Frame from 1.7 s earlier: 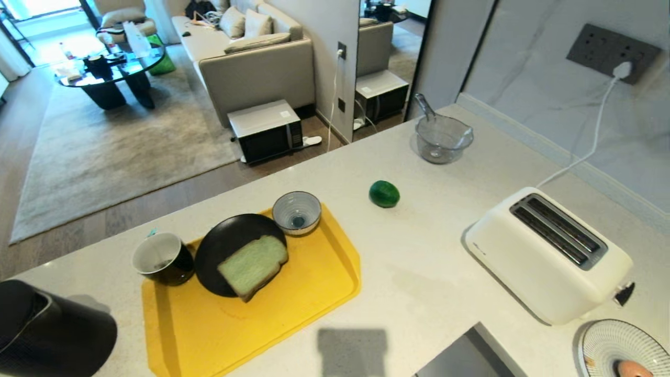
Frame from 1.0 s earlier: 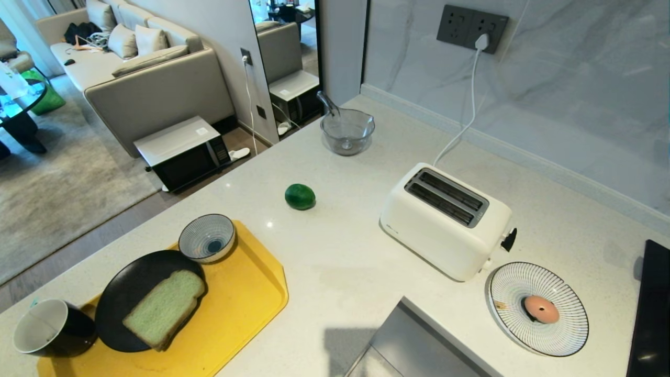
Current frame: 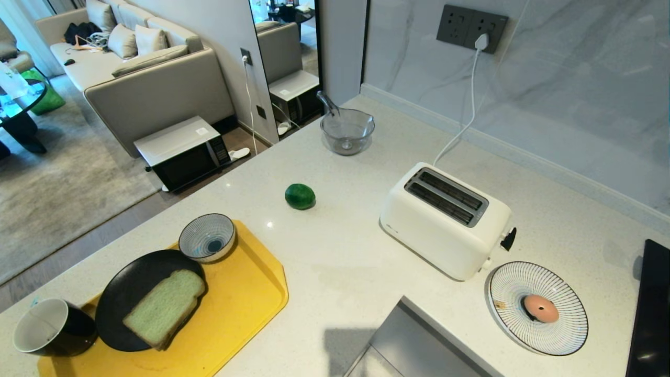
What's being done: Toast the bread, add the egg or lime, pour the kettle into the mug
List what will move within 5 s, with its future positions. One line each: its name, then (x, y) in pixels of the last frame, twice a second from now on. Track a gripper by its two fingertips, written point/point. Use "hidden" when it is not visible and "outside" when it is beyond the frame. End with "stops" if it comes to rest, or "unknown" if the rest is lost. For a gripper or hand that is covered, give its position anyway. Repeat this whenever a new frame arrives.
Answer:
robot's right gripper: outside outside outside (607, 352)/(638, 325) (589, 345)/(616, 303) (586, 336)/(605, 288) (569, 331)/(586, 286) (554, 325)/(569, 282) (550, 327)/(565, 284) (546, 329)/(560, 287) (539, 329)/(551, 288)

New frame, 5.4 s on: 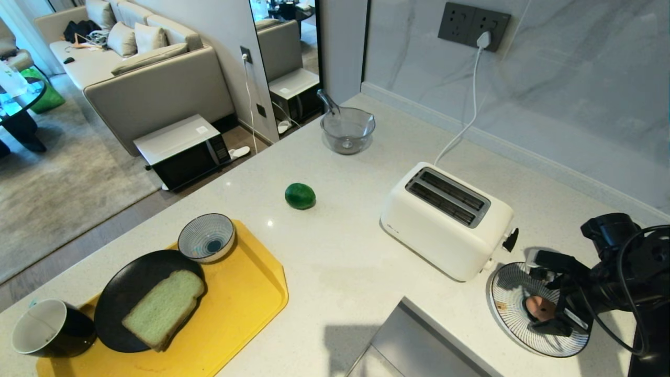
brown egg: (541, 309) (541, 309) (541, 309) (541, 309) (541, 309) (541, 309) (541, 308) (543, 305) (545, 301) (547, 297) (560, 294)
robot's right gripper: (537, 326)/(550, 285) (536, 327)/(549, 287) (535, 327)/(548, 287) (535, 326)/(548, 286) (535, 324)/(548, 284) (534, 324)/(547, 284) (532, 323)/(545, 283) (531, 320)/(544, 281) (538, 311)/(544, 294) (540, 308)/(546, 291) (551, 306)/(558, 288)

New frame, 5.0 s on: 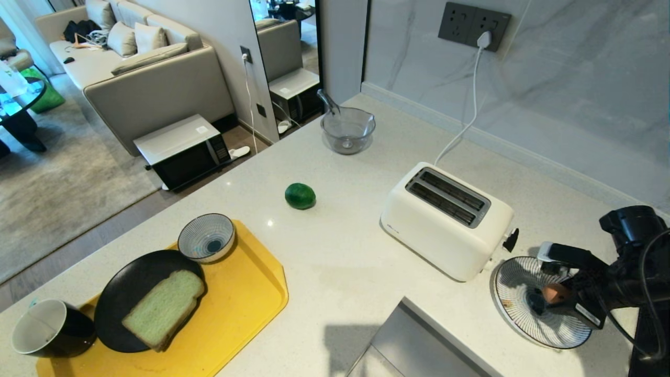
brown egg: (560, 294) (609, 284) (645, 276) (669, 271) hidden hidden hidden (668, 278) (660, 276) (617, 256) (553, 223)
striped white plate: (542, 302) (542, 302) (542, 302) (541, 302) (576, 324) (636, 362) hidden hidden hidden hidden hidden
robot's right gripper: (551, 306)/(558, 288) (591, 297)/(604, 279) (634, 277)/(659, 263) (664, 277)/outside (669, 272)/outside (668, 274)/outside (667, 276)/outside (655, 284)/outside (639, 293)/(662, 275) (593, 248)/(613, 231) (512, 213)/(531, 200)

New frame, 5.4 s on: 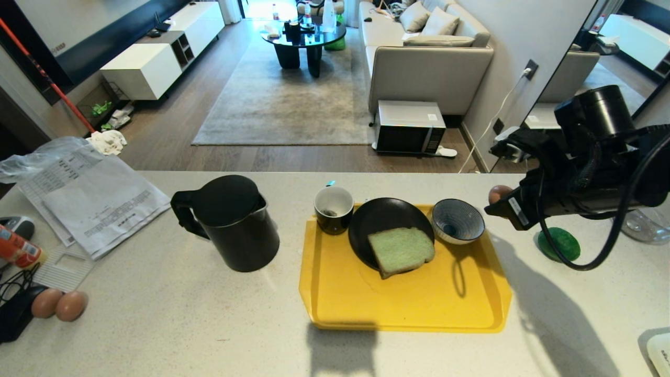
brown egg: (502, 197) (485, 199) (472, 205) (464, 216) hidden hidden hidden (455, 225) stops
robot's right gripper: (488, 208)/(506, 196) (472, 207)/(488, 196) (463, 214)/(478, 203) (459, 220)/(474, 210) (456, 222)/(471, 212) (454, 226)/(468, 216) (454, 227)/(468, 217) (448, 231)/(475, 212) (451, 226)/(484, 204) (481, 221)/(511, 203) (568, 235)/(569, 234)

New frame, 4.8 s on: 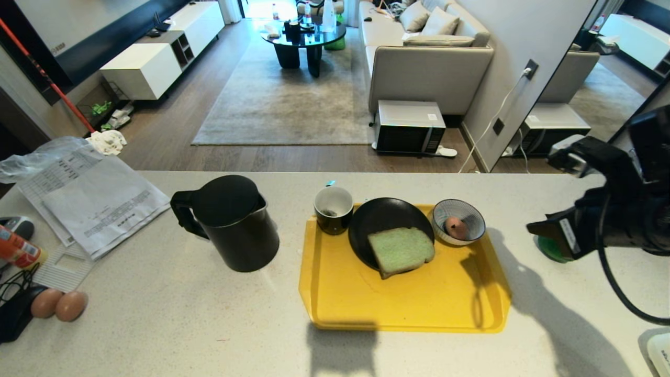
robot's right gripper: (529, 225)/(546, 217) (607, 259)/(608, 259) outside outside outside outside outside stops

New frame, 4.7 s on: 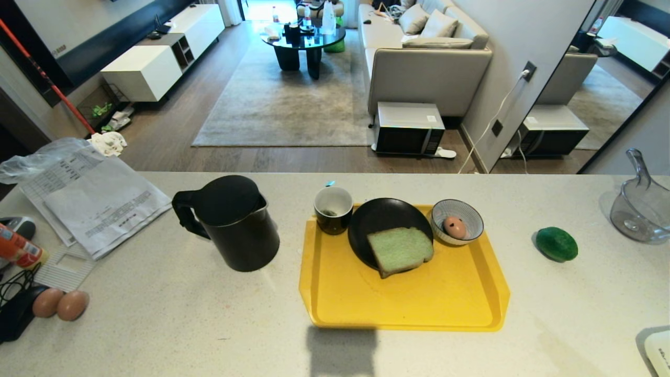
robot's left gripper: outside outside outside (41, 255)/(43, 256) (105, 272)/(106, 273) (125, 278)/(127, 278) (123, 279)/(154, 279) (115, 259)/(152, 260) (123, 247)/(156, 255) (129, 238)/(162, 245) (146, 227)/(176, 235)

